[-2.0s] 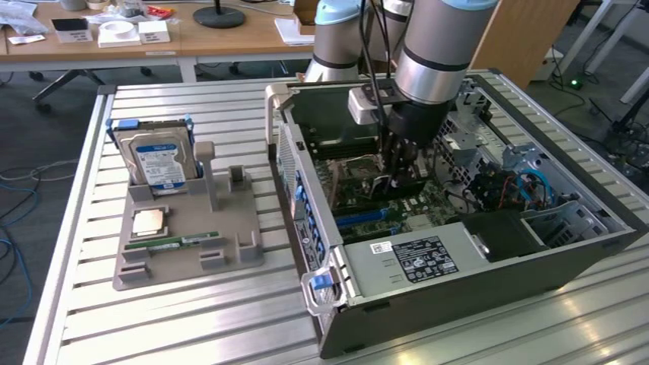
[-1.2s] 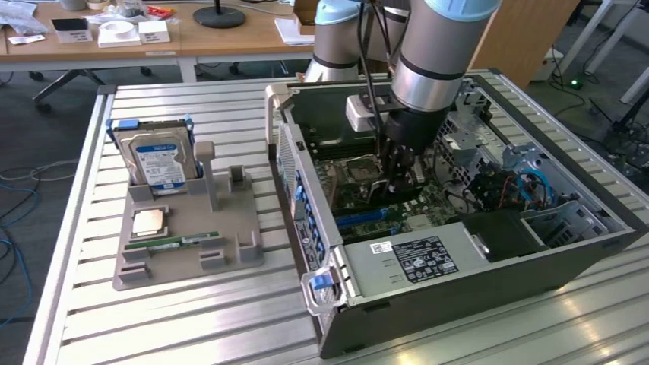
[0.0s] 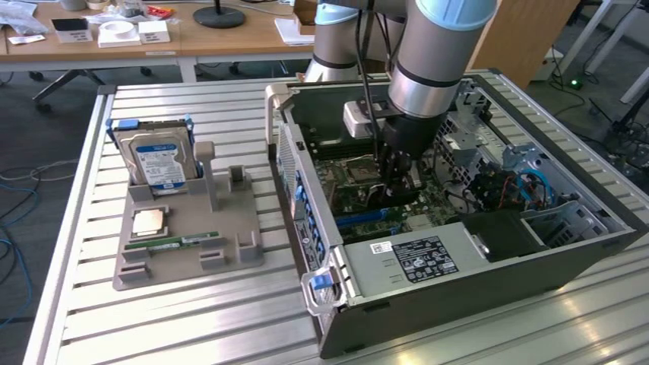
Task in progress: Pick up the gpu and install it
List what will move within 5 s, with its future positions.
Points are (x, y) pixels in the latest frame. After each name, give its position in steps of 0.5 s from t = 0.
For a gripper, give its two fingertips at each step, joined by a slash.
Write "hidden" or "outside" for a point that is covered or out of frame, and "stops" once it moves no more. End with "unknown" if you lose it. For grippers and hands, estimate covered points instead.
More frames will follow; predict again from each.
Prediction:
gripper: (381, 187)/(385, 195) (379, 188)/(382, 196) (378, 189)/(381, 196) (377, 190)/(380, 198) (376, 190)/(380, 198) (375, 191)/(378, 199) (374, 191)/(377, 199) stops

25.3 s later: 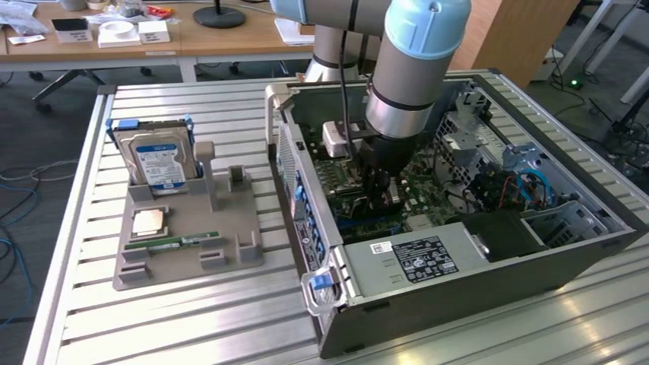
gripper: (364, 200)/(367, 208) (364, 200)/(367, 208) (362, 195)/(369, 212) (361, 190)/(371, 216) (360, 187)/(372, 218) (361, 185)/(373, 216) (364, 173)/(377, 204) (366, 166)/(380, 197) (368, 159)/(382, 190) (369, 154)/(384, 186) (370, 151)/(385, 183)

